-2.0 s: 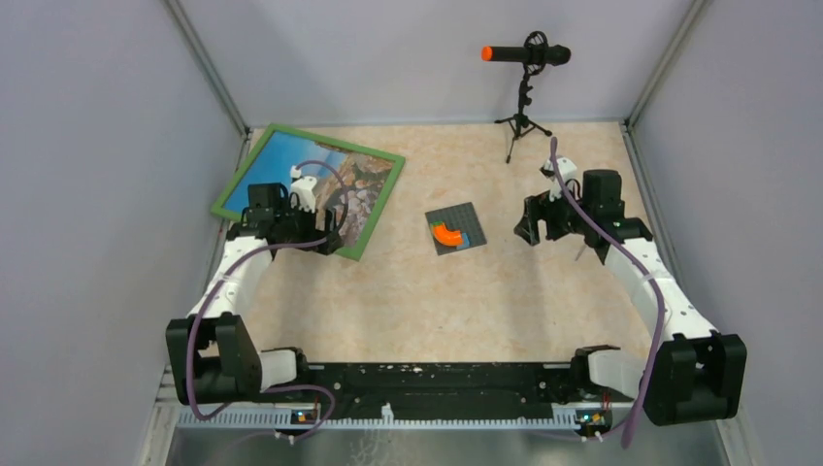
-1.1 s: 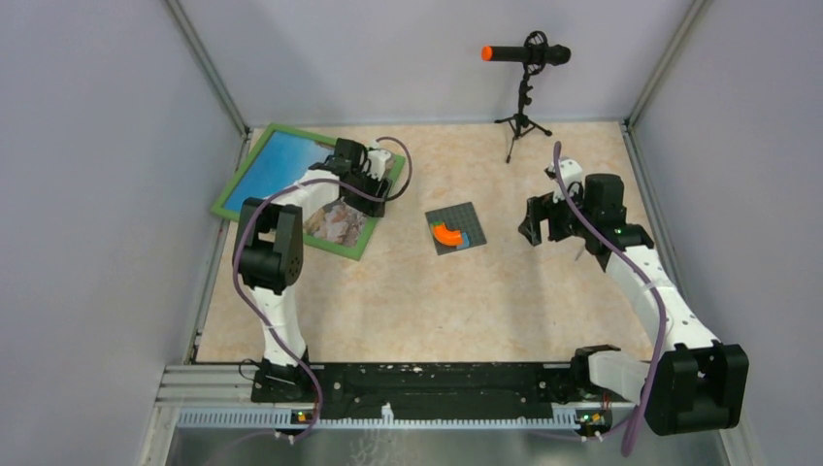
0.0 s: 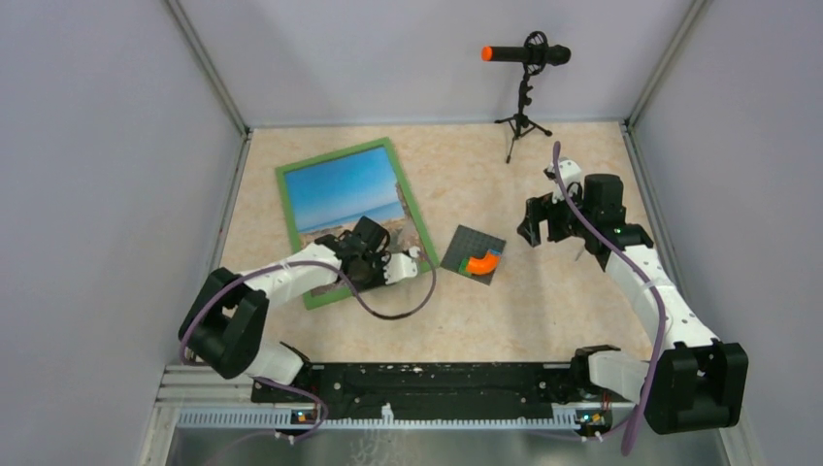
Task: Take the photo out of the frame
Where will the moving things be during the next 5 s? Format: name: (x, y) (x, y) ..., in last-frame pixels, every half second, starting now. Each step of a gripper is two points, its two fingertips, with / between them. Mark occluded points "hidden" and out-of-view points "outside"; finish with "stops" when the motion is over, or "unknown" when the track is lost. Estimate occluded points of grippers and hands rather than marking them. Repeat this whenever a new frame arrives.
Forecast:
green picture frame with beach photo: (352, 219) (397, 232) (432, 230) (431, 229) (421, 227) (404, 222) stops
grey baseplate with orange curved piece: (473, 254) (497, 256) (528, 256) stops
robot's left gripper: (369, 284)/(369, 290) (405, 303)/(404, 309) (434, 301)/(432, 308) (453, 294)/(454, 303) (440, 295)/(440, 295) (433, 282)/(433, 282) (432, 288)/(432, 288) (432, 290)/(432, 290) (429, 292)/(429, 292) (422, 298)/(422, 298) (422, 297)/(422, 298)
robot's right gripper: (520, 228)/(548, 217) (523, 227)/(552, 217) (530, 225)/(558, 217) (522, 222)/(549, 219) (497, 224)/(519, 224) (475, 217)/(487, 227) (447, 233)/(453, 237) (445, 234)/(450, 235) (446, 236)/(452, 237) (446, 238)/(448, 249) (447, 241)/(448, 246)

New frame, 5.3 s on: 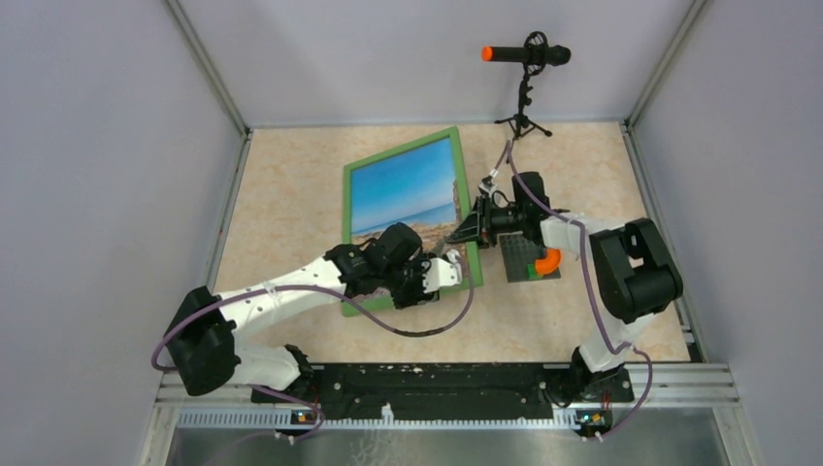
green picture frame with beach photo: (406, 223) (418, 212) (412, 203) (400, 198) (401, 209) (404, 220) (404, 230) (405, 239) (404, 244) stops
robot's left gripper: (423, 282)/(425, 303) (382, 196)/(403, 229) (306, 180)/(341, 188) (273, 170)/(308, 167) (234, 141)/(271, 134) (249, 165)/(283, 159) (257, 174)/(291, 172) (262, 182)/(295, 180) (264, 185)/(297, 183) (268, 184)/(300, 184) (281, 223)/(310, 230)
robot's right gripper: (447, 240)/(449, 243) (456, 226)/(460, 228) (476, 183)/(481, 181) (445, 200)/(450, 194) (429, 196)/(431, 188) (430, 245)/(431, 238) (436, 267)/(436, 261) (430, 279)/(431, 273) (425, 281)/(425, 274) (409, 326)/(409, 291) (418, 238)/(435, 209)

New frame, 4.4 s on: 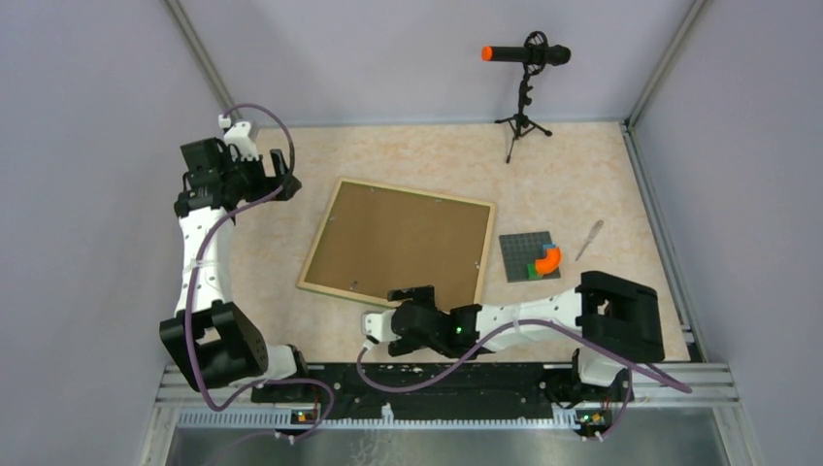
green picture frame with beach photo: (403, 247) (403, 247) (403, 247) (403, 247) (403, 254) (386, 276) (381, 282) (385, 281) (413, 273) (430, 266) (441, 260)
grey baseplate with orange curved piece: (530, 256) (530, 256) (530, 256) (530, 256) (536, 259) (538, 260) (538, 260) (538, 260) (539, 260) (545, 260) (551, 259)
robot's left gripper: (267, 184)/(299, 183) (278, 213)/(308, 219) (290, 269)/(314, 285) (296, 281)/(317, 301) (294, 265)/(318, 275) (298, 223)/(323, 229) (269, 235)/(295, 252) (281, 283)/(301, 301) (312, 250)/(330, 269) (359, 224)/(378, 242) (356, 227)/(376, 239)
robot's right gripper: (411, 323)/(410, 289) (413, 256)/(427, 224) (440, 212)/(460, 194) (437, 211)/(456, 194) (449, 223)/(465, 211) (445, 268)/(458, 258) (448, 268)/(461, 260) (450, 269)/(463, 261) (477, 283)/(491, 274) (507, 283)/(524, 276) (506, 283)/(523, 277)

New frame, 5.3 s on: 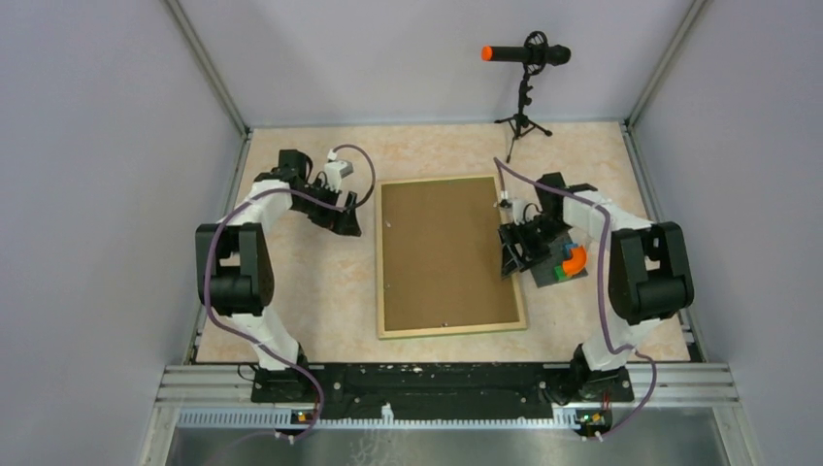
thin clear-handled screwdriver: (590, 239) (590, 239) (590, 239) (590, 239) (590, 239) (590, 239) (591, 241) (600, 189) (529, 185) (430, 203) hidden
robot's left gripper: (339, 223)/(360, 233) (334, 211)/(357, 227) (347, 221)/(369, 238) (347, 226)/(369, 242) (345, 222)/(369, 237) (344, 213)/(369, 229) (343, 212)/(368, 229) (344, 195)/(370, 212) (365, 169)/(384, 184) (402, 203)/(409, 202) (416, 216)/(419, 215)
robot's right gripper: (503, 276)/(520, 270) (546, 240)/(576, 227) (606, 268)/(640, 263) (609, 266)/(633, 265) (594, 227)/(609, 231) (586, 229)/(597, 232) (590, 236)/(592, 236) (611, 183)/(612, 183) (489, 169)/(489, 168) (438, 209)/(438, 208) (426, 219)/(426, 218)

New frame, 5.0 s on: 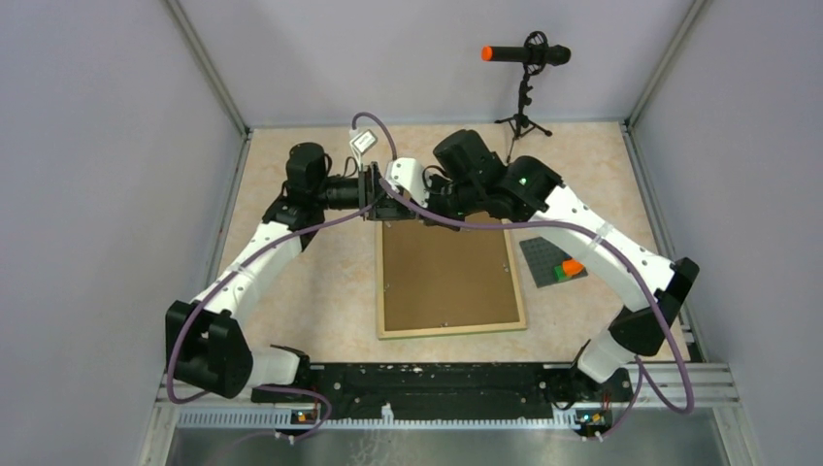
thin clear-handled screwdriver: hidden hidden (423, 219) (431, 224) (428, 223) (426, 229) (427, 229) (419, 225) (382, 220) (372, 225) (382, 224)
robot's left gripper: (415, 214)/(418, 213) (421, 221)/(421, 221) (416, 220)/(417, 220) (415, 223)/(415, 224) (415, 223)/(415, 223) (416, 223)/(416, 223) (418, 226)/(418, 226) (407, 215)/(408, 216) (369, 211)/(372, 212) (370, 226)/(372, 229) (379, 232)/(381, 236)
robot's right gripper: (427, 218)/(427, 217) (426, 218)/(426, 216) (450, 224)/(463, 191) (457, 240)/(464, 218) (447, 235)/(447, 234) (436, 237)/(436, 236) (435, 236)/(435, 235) (456, 216)/(467, 195) (482, 221)/(504, 206) (495, 225)/(519, 216) (500, 229)/(519, 223)

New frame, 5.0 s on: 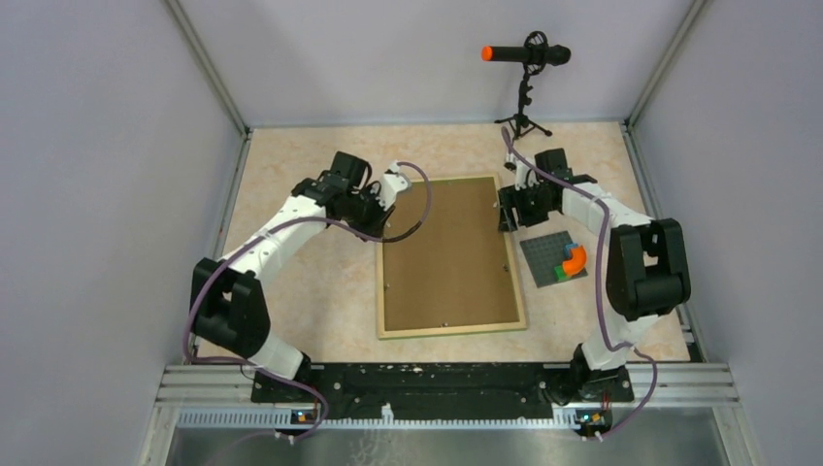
thin clear-handled screwdriver: (383, 224) (384, 219) (385, 219) (385, 216) (383, 220) (377, 250) (381, 265) (383, 274) (385, 280) stops
robot's left gripper: (379, 232)/(382, 235) (382, 220)/(384, 223) (377, 222)/(380, 225) (380, 218)/(382, 221) (384, 217)/(387, 220) (376, 248)/(377, 252) (385, 275)/(386, 279) (379, 274)/(379, 278) (381, 274)/(382, 279) (381, 278)/(382, 283) (384, 283)/(384, 287)

